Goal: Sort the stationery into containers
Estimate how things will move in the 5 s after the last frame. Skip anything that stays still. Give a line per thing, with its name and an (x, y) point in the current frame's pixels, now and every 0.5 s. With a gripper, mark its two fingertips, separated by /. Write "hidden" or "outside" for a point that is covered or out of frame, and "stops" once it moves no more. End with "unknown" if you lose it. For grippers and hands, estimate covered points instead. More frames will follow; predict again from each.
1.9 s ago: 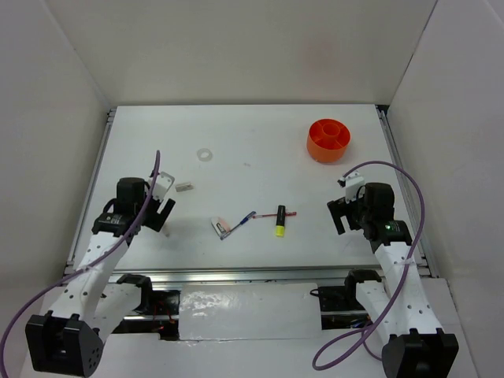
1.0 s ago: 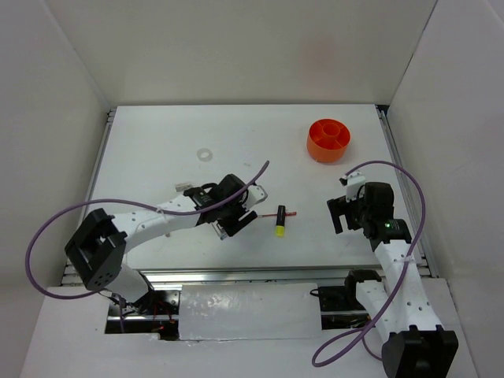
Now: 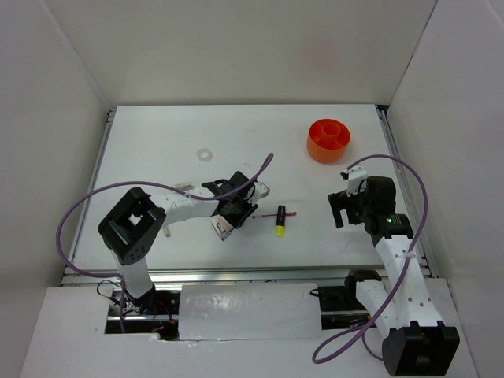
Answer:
blue pen: (238, 225) (236, 216) (249, 183) (254, 186) (257, 189) (258, 191) (261, 189) (291, 149) (329, 123) (349, 108) (340, 114)
pink and white mini stapler: (221, 227) (212, 216) stops
robot's left gripper: (236, 219)/(242, 225) (238, 213)/(239, 214) (252, 176)/(252, 178) (258, 186)/(258, 187) (260, 187)/(260, 188) (260, 189)/(261, 190) (263, 186)/(263, 187) (219, 150)/(234, 157) (195, 160)/(216, 169) (200, 165)/(221, 176) (205, 169)/(226, 180)
robot's right gripper: (335, 214)/(359, 205) (331, 201)/(356, 191) (301, 173)/(315, 161) (286, 176)/(289, 161) (269, 173)/(272, 164) (264, 167)/(266, 162) (264, 166)/(264, 165) (297, 129)/(299, 128) (355, 98)/(357, 98) (353, 91)/(355, 91) (341, 99)/(343, 99)

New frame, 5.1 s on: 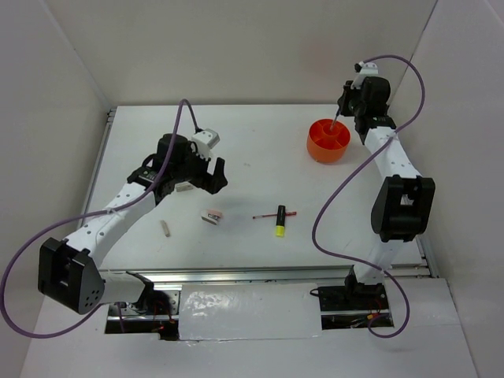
blue pen: (338, 115) (326, 125) (327, 126) (328, 127) (328, 127) (328, 127) (328, 127) hidden hidden hidden (328, 127)
red pen: (275, 215) (275, 215) (275, 215) (274, 213) (273, 207) hidden (248, 168) (255, 169) (263, 166) (275, 158) (321, 115)
black and yellow highlighter: (280, 220) (280, 220) (280, 220) (280, 219) (276, 209) (262, 192) (258, 192) stops
robot's left gripper: (207, 169)/(227, 182) (233, 195)/(241, 206) (254, 209)/(259, 221) (262, 215)/(264, 222) (257, 203)/(257, 204) (238, 180)/(239, 181) (240, 179)/(241, 180) (249, 178)/(250, 179) (252, 181)/(253, 182) (238, 173)/(256, 186) (203, 149)/(225, 159)
robot's right gripper: (340, 101)/(342, 101) (329, 107)/(343, 107) (340, 104)/(354, 104) (348, 115)/(362, 116) (349, 119)/(362, 120) (331, 131)/(344, 129) (302, 144)/(313, 140) (275, 152)/(283, 154) (263, 158)/(269, 160) (271, 152)/(271, 152) (330, 89)/(331, 89)

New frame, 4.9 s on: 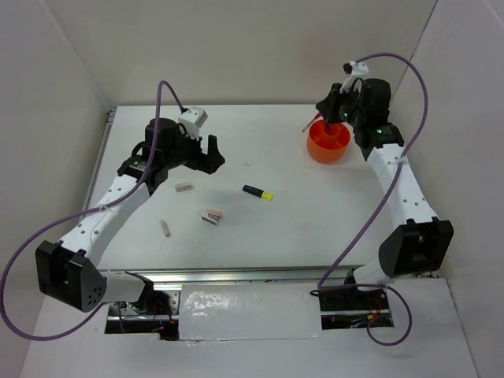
red pen: (315, 119) (333, 108) (336, 113) (334, 125) stops
black and yellow highlighter: (257, 192) (257, 192) (257, 192) (257, 192) (257, 192) (258, 193) (258, 194) (259, 193) (266, 183) (269, 183) (272, 183)
robot's left gripper: (203, 150)/(225, 159) (199, 151)/(222, 161) (200, 159)/(222, 170) (217, 169)/(232, 184) (244, 181)/(250, 200) (251, 178)/(255, 197) (256, 194)/(256, 202) (254, 194)/(257, 200) (263, 182)/(267, 188) stops
robot's right gripper: (318, 105)/(319, 105) (334, 98)/(335, 98) (339, 101)/(340, 101) (328, 109)/(342, 106) (326, 105)/(341, 103) (327, 132)/(343, 129) (325, 137)/(339, 135) (316, 155)/(327, 161) (280, 174)/(291, 178) (268, 186)/(275, 188) (270, 182)/(273, 184)

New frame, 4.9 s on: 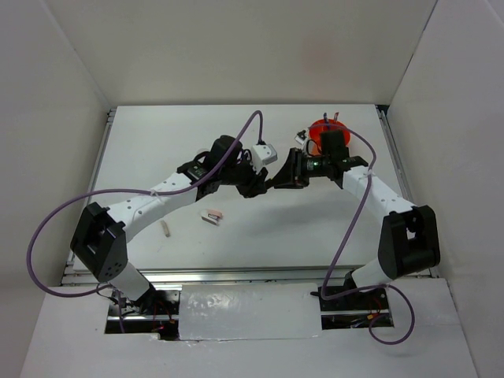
black and yellow highlighter: (271, 183) (278, 180) (351, 122) (358, 125) (361, 118) (352, 115) (346, 115) (342, 122) (337, 131) hidden hidden
robot's left gripper: (263, 184)/(267, 191) (259, 178)/(270, 196) (237, 160)/(253, 178) (235, 164)/(251, 182) (232, 167)/(248, 184) (229, 169)/(246, 186) (228, 169)/(245, 185) (228, 169)/(245, 186) (217, 163)/(235, 176) (198, 197)/(206, 217) (181, 189)/(192, 206)
robot's right gripper: (270, 183)/(274, 185) (274, 180)/(276, 181) (349, 122)/(353, 122) (358, 129)/(362, 129) (359, 120)/(363, 120) (347, 116)/(351, 116) (344, 114)/(348, 114) (343, 115)/(347, 115) (338, 107)/(350, 108) (340, 108)/(353, 107) (317, 148)/(327, 147)

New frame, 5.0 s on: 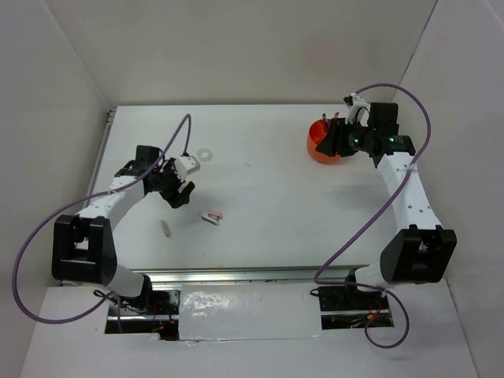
clear tape roll: (205, 154) (205, 154) (205, 154) (210, 156) (215, 157) (215, 158) (215, 158) (216, 159) (240, 166) (254, 173) (254, 176)
robot's left gripper: (178, 185)/(189, 201) (180, 146)/(193, 159) (196, 146)/(205, 157) (203, 156)/(207, 163) (214, 165)/(215, 166) (219, 141)/(228, 151) (215, 150)/(223, 159) (215, 161)/(218, 164) (243, 164)/(244, 167) (255, 179)/(256, 181) (254, 181)/(255, 184)
robot's right gripper: (316, 148)/(327, 147) (314, 149)/(324, 148) (316, 150)/(326, 149) (314, 154)/(323, 154) (295, 149)/(302, 150) (281, 152)/(290, 154) (284, 151)/(293, 153) (284, 152)/(293, 154) (271, 160)/(280, 163) (258, 166)/(266, 169) (253, 174)/(258, 176)

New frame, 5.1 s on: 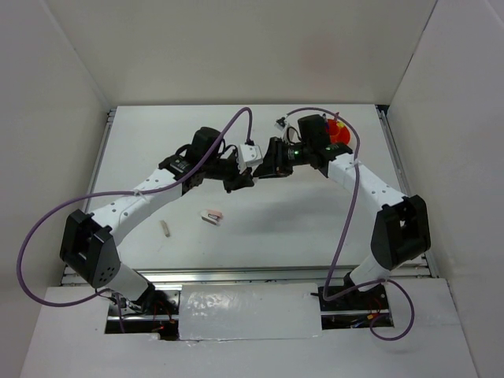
clear tape roll: (254, 176) (254, 176) (264, 170) hidden hidden hidden hidden (316, 135) (315, 137) hidden hidden
robot's left gripper: (254, 181)/(255, 184) (254, 180)/(256, 186) (234, 161)/(245, 182) (219, 163)/(234, 182) (215, 164)/(231, 182) (214, 164)/(230, 181) (213, 163)/(229, 181) (213, 163)/(229, 180) (191, 159)/(208, 174) (149, 203)/(153, 221) (161, 210)/(154, 232)
robot's right gripper: (253, 175)/(257, 176) (254, 174)/(256, 176) (282, 154)/(285, 154) (309, 118)/(314, 118) (313, 122)/(317, 123) (313, 123)/(317, 123) (314, 122)/(319, 122) (309, 124)/(322, 125) (300, 120)/(312, 120) (293, 141)/(306, 140) (295, 151)/(306, 150)

